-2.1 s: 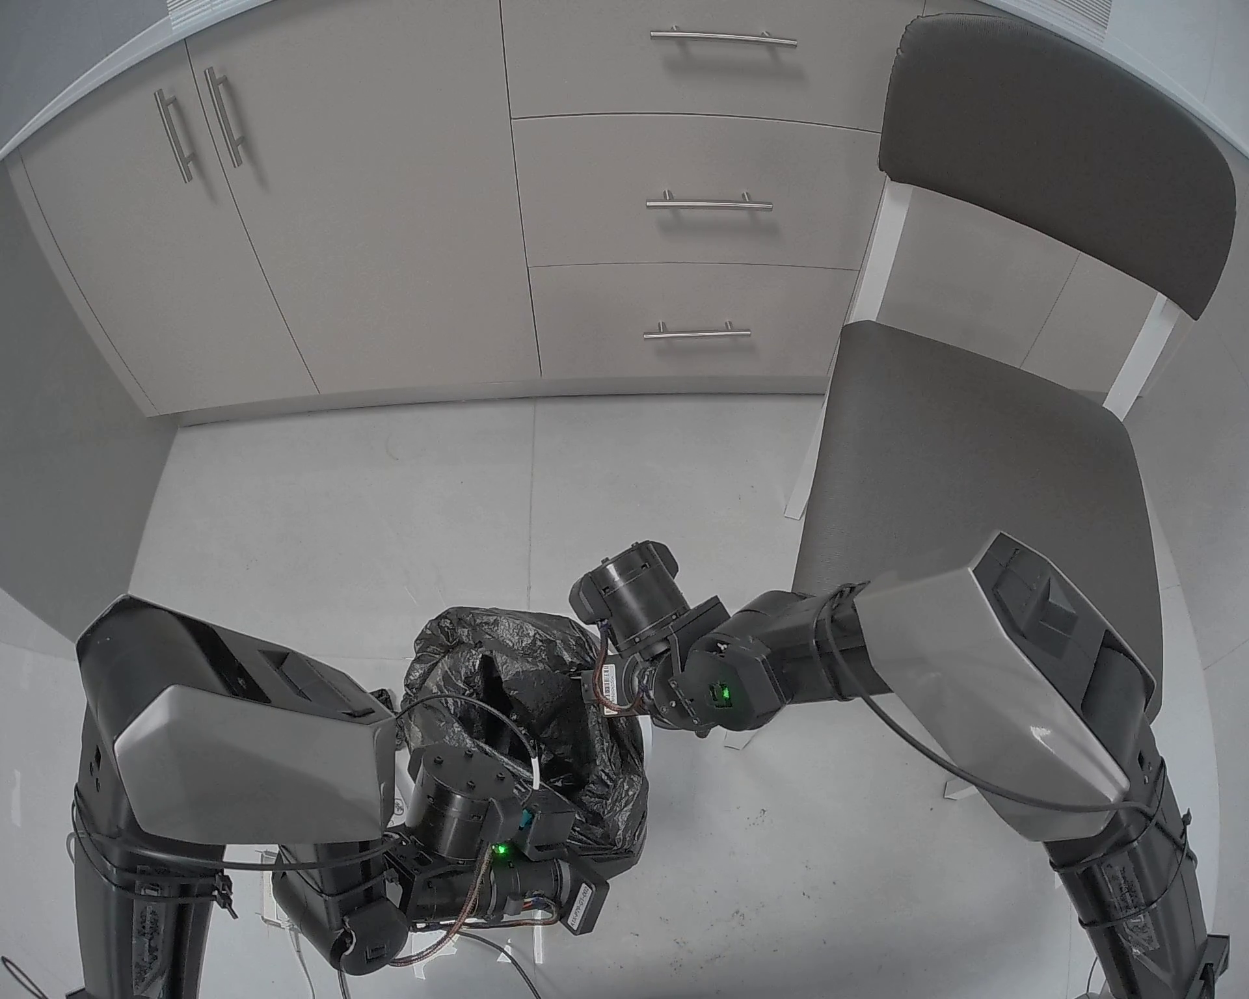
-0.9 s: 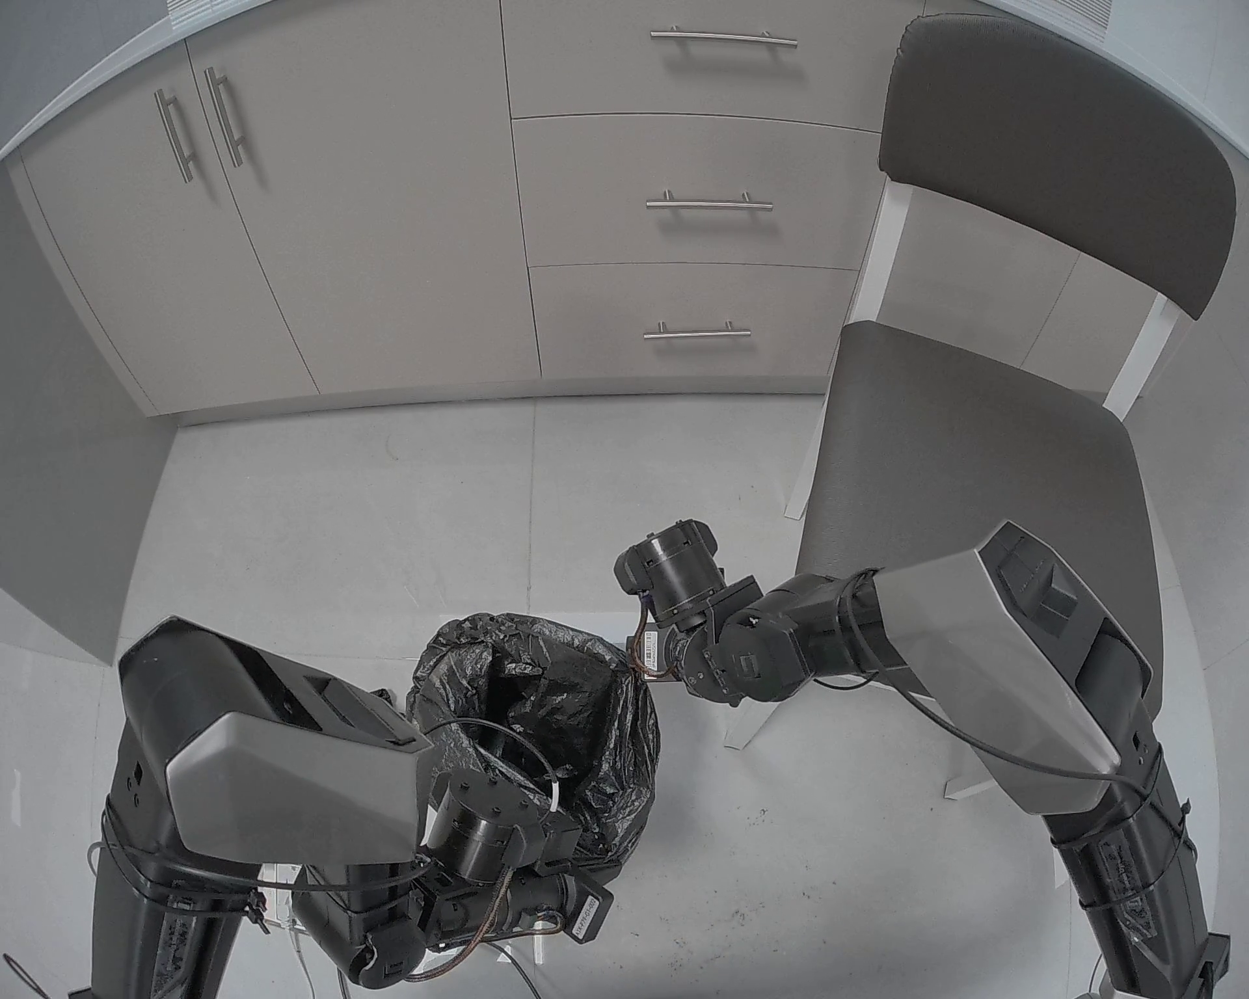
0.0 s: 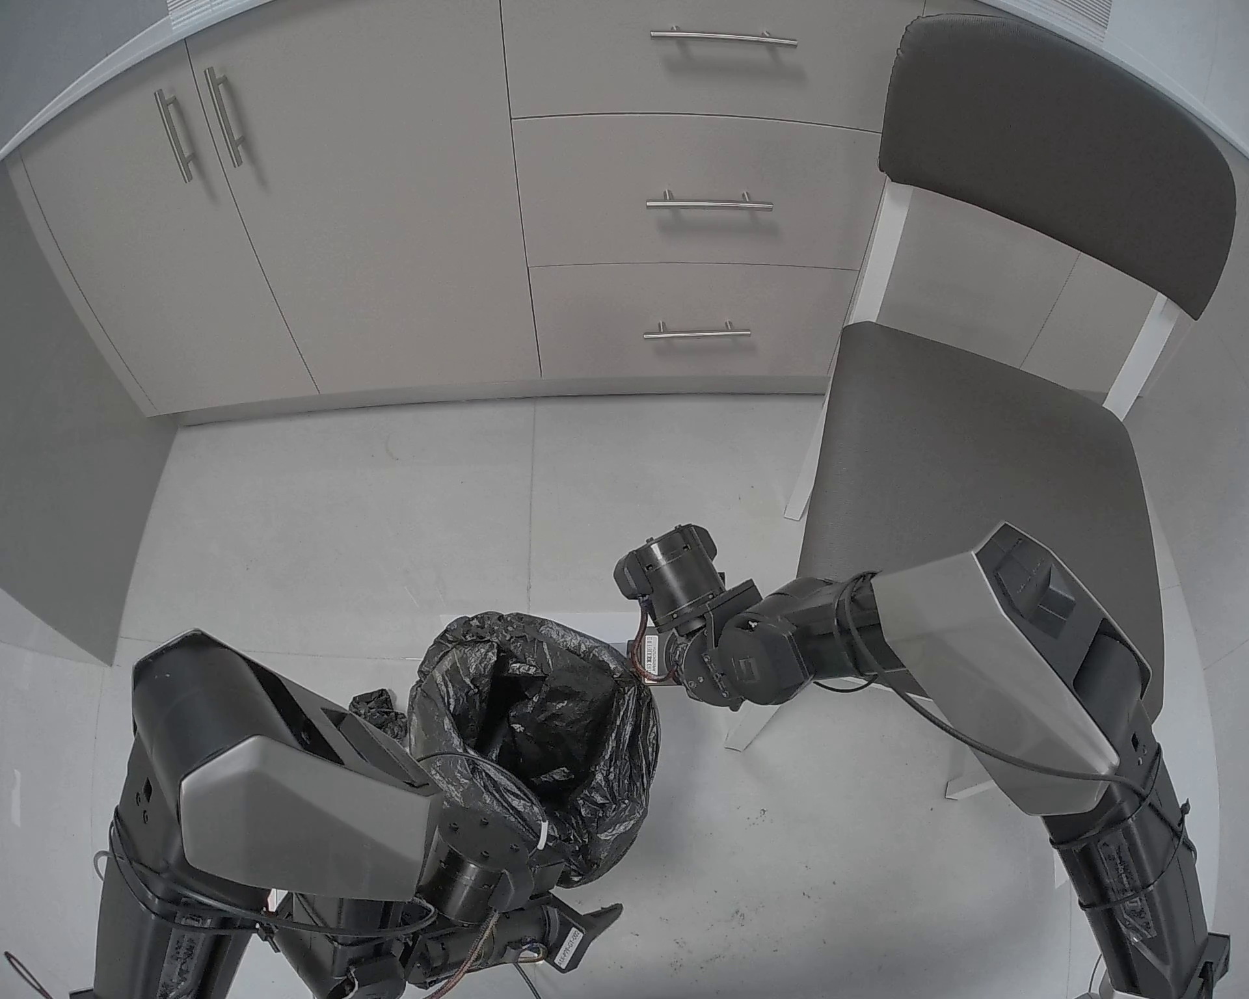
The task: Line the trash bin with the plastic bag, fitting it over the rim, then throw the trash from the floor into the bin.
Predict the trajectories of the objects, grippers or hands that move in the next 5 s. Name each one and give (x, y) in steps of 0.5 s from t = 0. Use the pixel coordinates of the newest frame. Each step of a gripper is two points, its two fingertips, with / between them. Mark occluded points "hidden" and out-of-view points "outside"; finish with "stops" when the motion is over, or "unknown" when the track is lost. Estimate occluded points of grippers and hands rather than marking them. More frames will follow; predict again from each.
robot's left gripper: (570, 878)/(616, 910) (519, 893)/(604, 943) (478, 882)/(568, 922) (409, 811)/(501, 828) (407, 808)/(496, 822) (398, 839)/(488, 862) (388, 858)/(475, 886) (386, 866)/(471, 895) stops
robot's right gripper: (648, 647)/(743, 645) (648, 646)/(743, 644) (646, 640)/(741, 639) (640, 639)/(735, 638) (640, 638)/(736, 638) (640, 641)/(736, 640) (640, 648)/(735, 646) (630, 640)/(727, 639) (568, 640)/(667, 636) (573, 672)/(668, 664) (580, 696)/(672, 686)

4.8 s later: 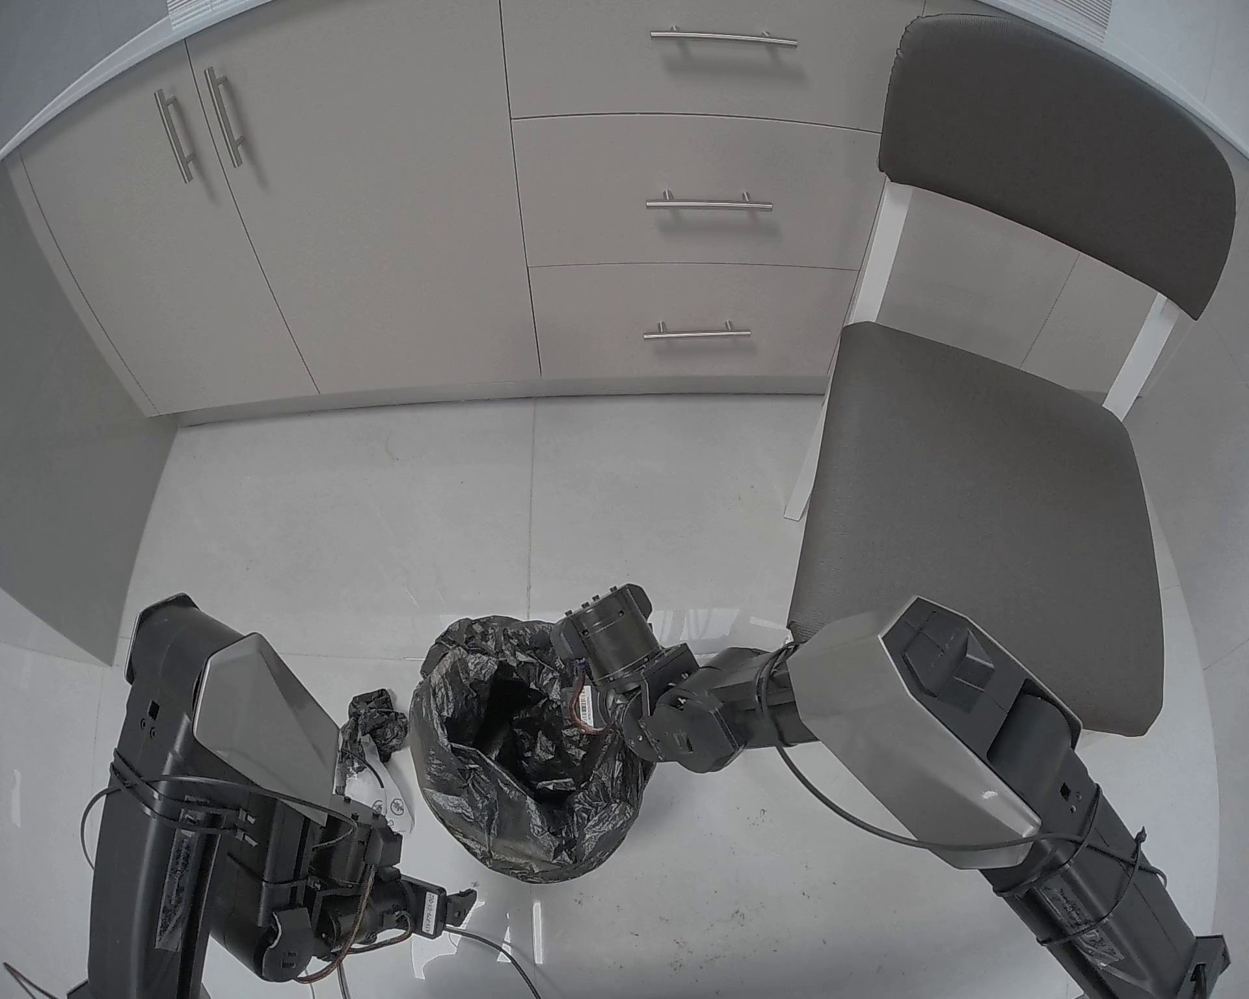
robot's left gripper: (386, 870)/(471, 898) (386, 870)/(471, 898) (386, 870)/(471, 898) (389, 875)/(473, 900) (388, 875)/(472, 898) (388, 875)/(472, 898) (389, 873)/(473, 897) (388, 873)/(472, 897) (387, 871)/(471, 893) (397, 791)/(479, 791) (424, 759)/(508, 752)
robot's right gripper: (577, 689)/(669, 679) (590, 709)/(681, 698) (596, 721)/(688, 704) (596, 724)/(696, 706) (594, 792)/(694, 767) (617, 835)/(715, 806) (625, 844)/(721, 816) (621, 844)/(716, 818) (612, 826)/(711, 808) (593, 767)/(701, 754) (590, 751)/(698, 741)

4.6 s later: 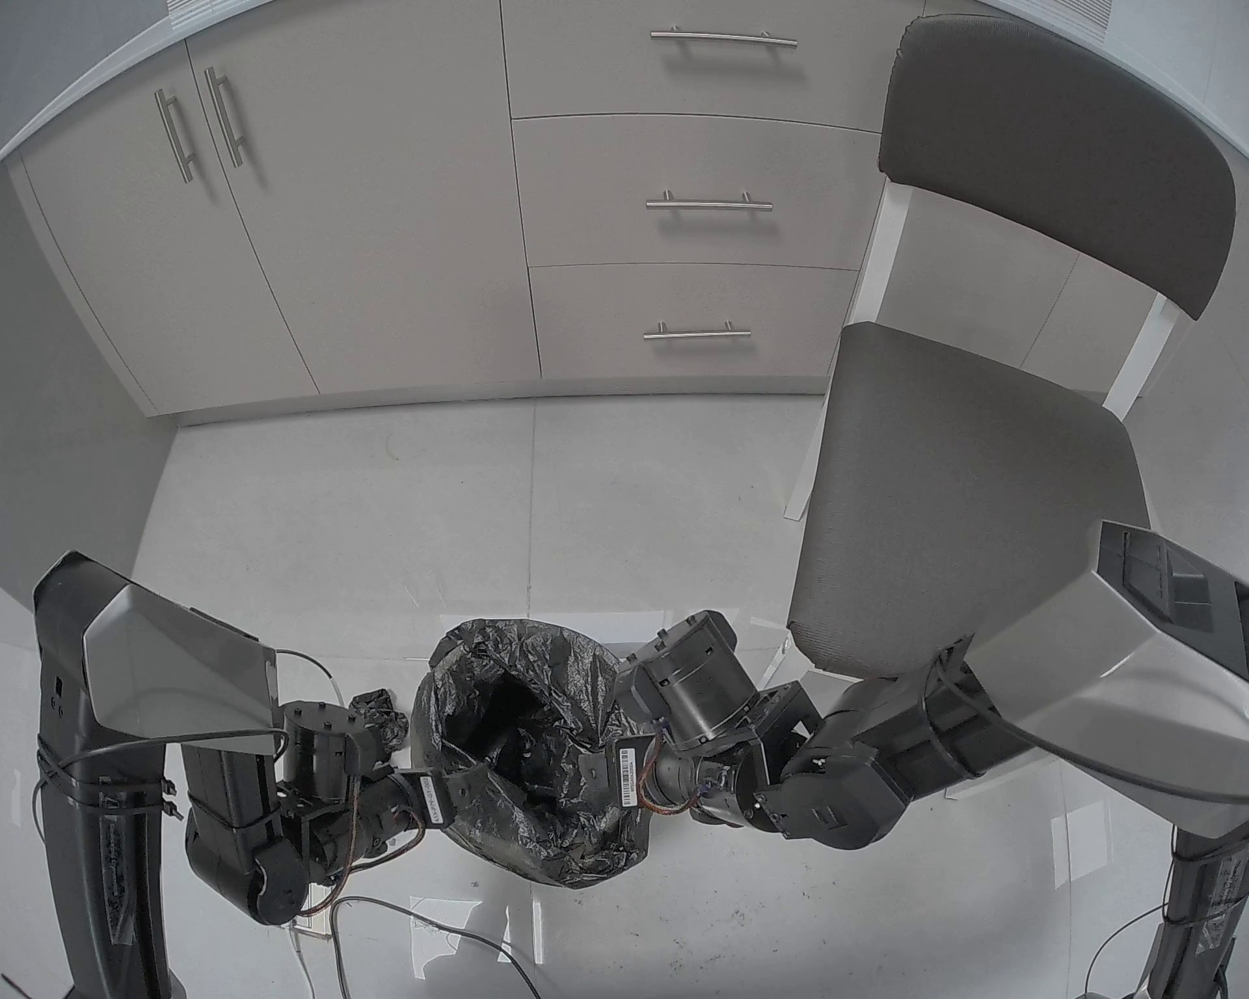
robot's left gripper: (399, 779)/(481, 776) (423, 755)/(508, 752) (397, 768)/(483, 781) (380, 769)/(468, 779) (358, 756)/(451, 764) (326, 683)/(414, 679) (296, 571)/(373, 554) (289, 593)/(358, 581) (307, 587)/(374, 578) (336, 634)/(401, 631) (339, 726)/(404, 726)
robot's right gripper: (589, 758)/(697, 746) (591, 751)/(699, 742) (592, 752)/(700, 743) (590, 741)/(699, 734) (612, 606)/(723, 619) (756, 438)/(849, 484) (809, 373)/(891, 432) (852, 321)/(926, 392) (856, 326)/(929, 397) (850, 338)/(924, 406) (845, 345)/(920, 411)

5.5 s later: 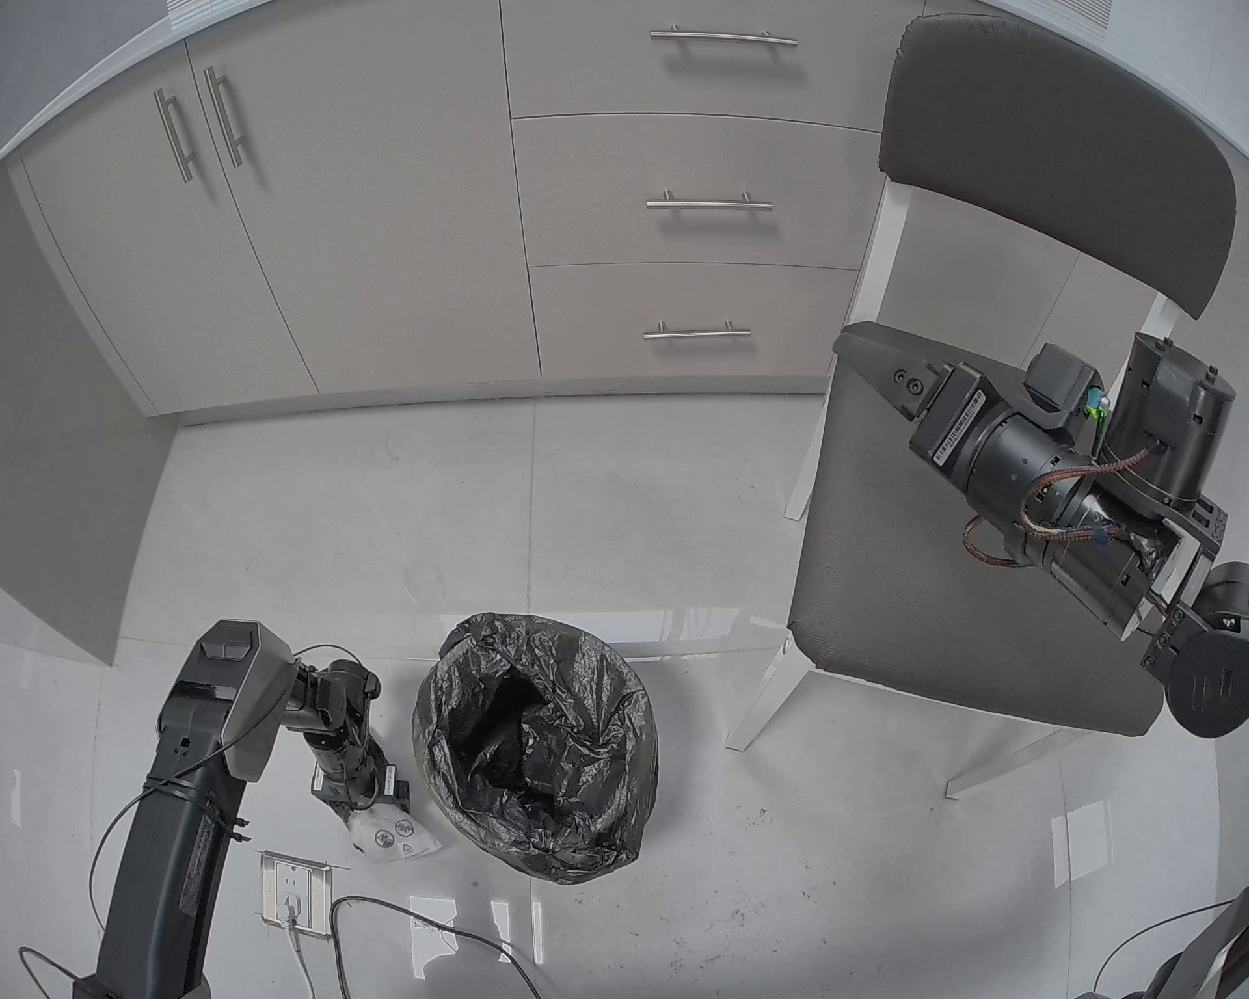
crumpled black and white plastic trash: (381, 804) (381, 819) (361, 834) (327, 750) (335, 646) (427, 621) (484, 653) (516, 675) (527, 694) (529, 722) (530, 750)
robot's left gripper: (340, 806)/(406, 810) (367, 825)/(373, 826) (351, 843)/(356, 843) (309, 761)/(315, 761) (319, 646)/(325, 644) (420, 626)/(428, 626) (467, 657)/(476, 658) (503, 679)/(511, 679) (502, 685)/(523, 686) (464, 685)/(564, 691) (470, 693)/(559, 699)
robot's right gripper: (843, 341)/(917, 407) (841, 344)/(915, 409) (842, 341)/(916, 406) (847, 331)/(920, 399) (863, 311)/(933, 383) (880, 294)/(946, 371) (886, 288)/(950, 365) (882, 295)/(946, 371) stops

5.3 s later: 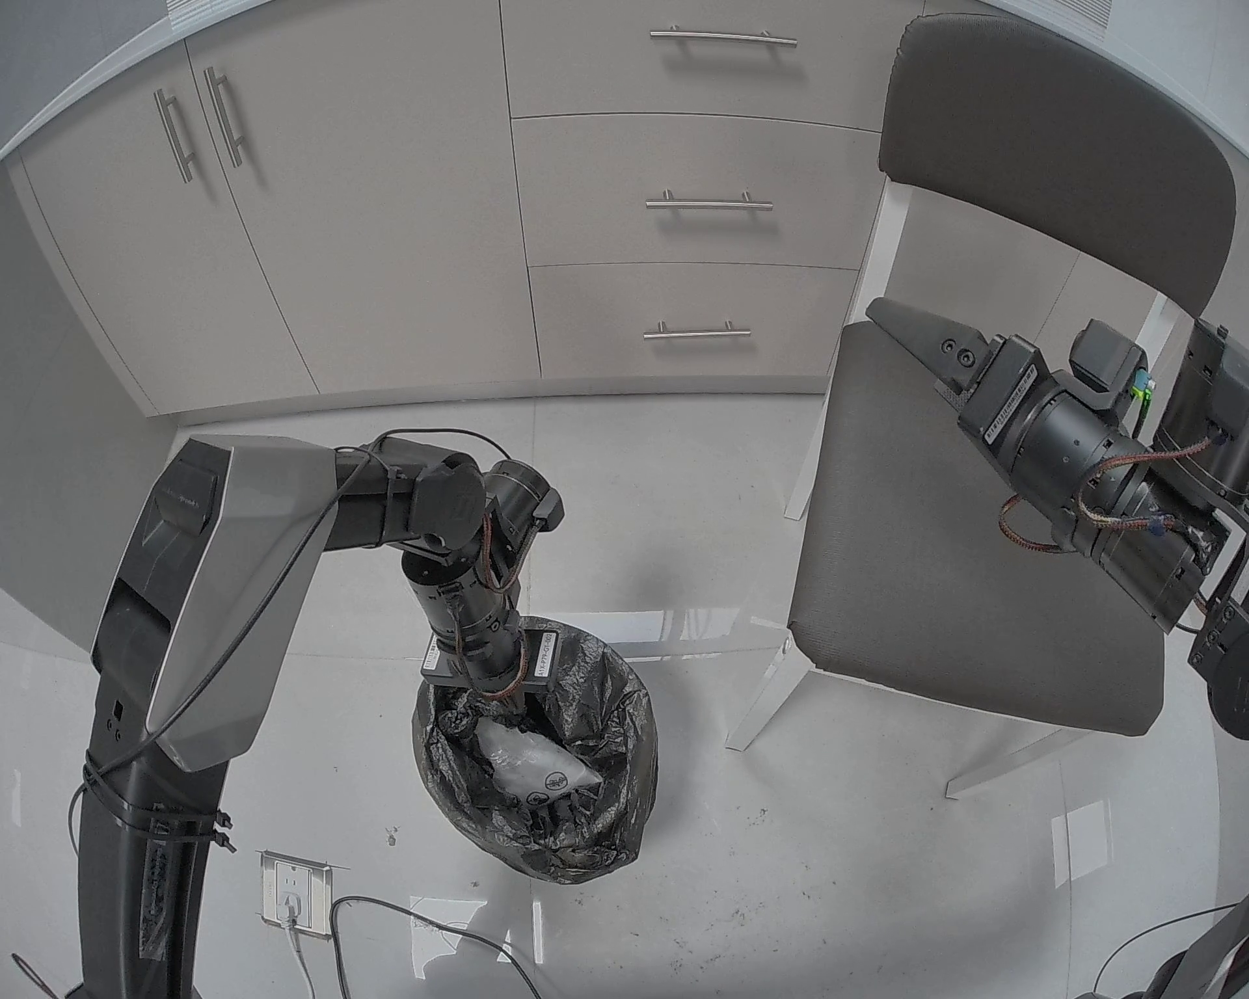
robot's left gripper: (515, 707)/(520, 708) (506, 701)/(510, 702) (506, 716)/(509, 717) (523, 722)/(526, 723) (539, 732)/(542, 734) (532, 757)/(535, 758) (529, 725)/(533, 726) (506, 614)/(511, 614) (269, 647)/(274, 647) outside outside
robot's right gripper: (878, 303)/(943, 377) (875, 310)/(940, 383) (870, 316)/(936, 387) (867, 319)/(934, 390) (865, 320)/(932, 390) (869, 307)/(934, 379) (870, 305)/(935, 377) (860, 330)/(927, 397) (871, 443)/(955, 471) (1082, 420)/(1159, 431) outside

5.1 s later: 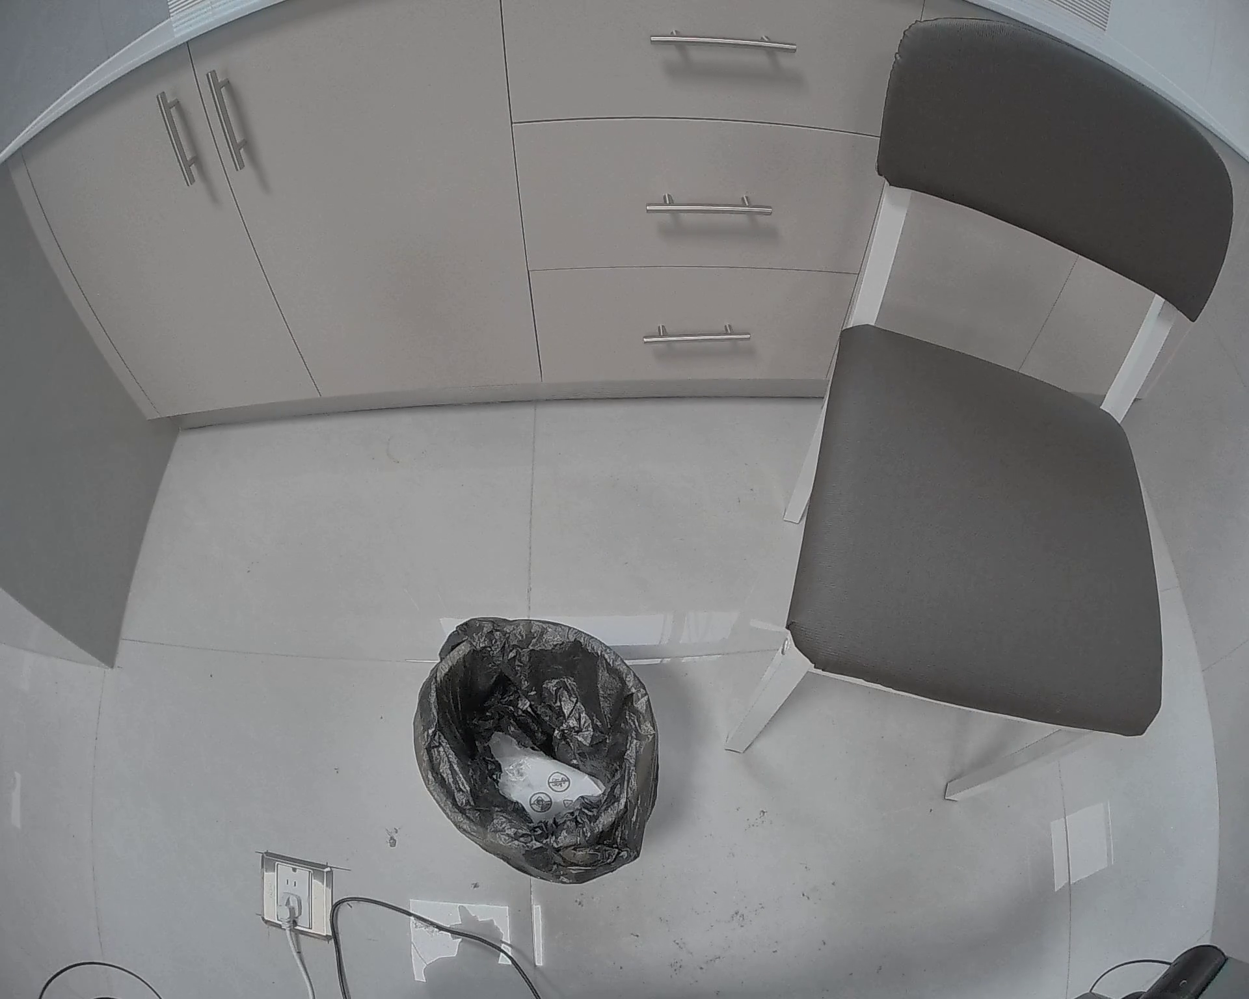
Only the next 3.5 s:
robot's left gripper: outside outside outside outside (101, 863)/(105, 865) stops
robot's right gripper: outside outside outside outside (1204, 810)/outside (1186, 828)/(1248, 791) (1170, 845)/(1236, 799) unknown

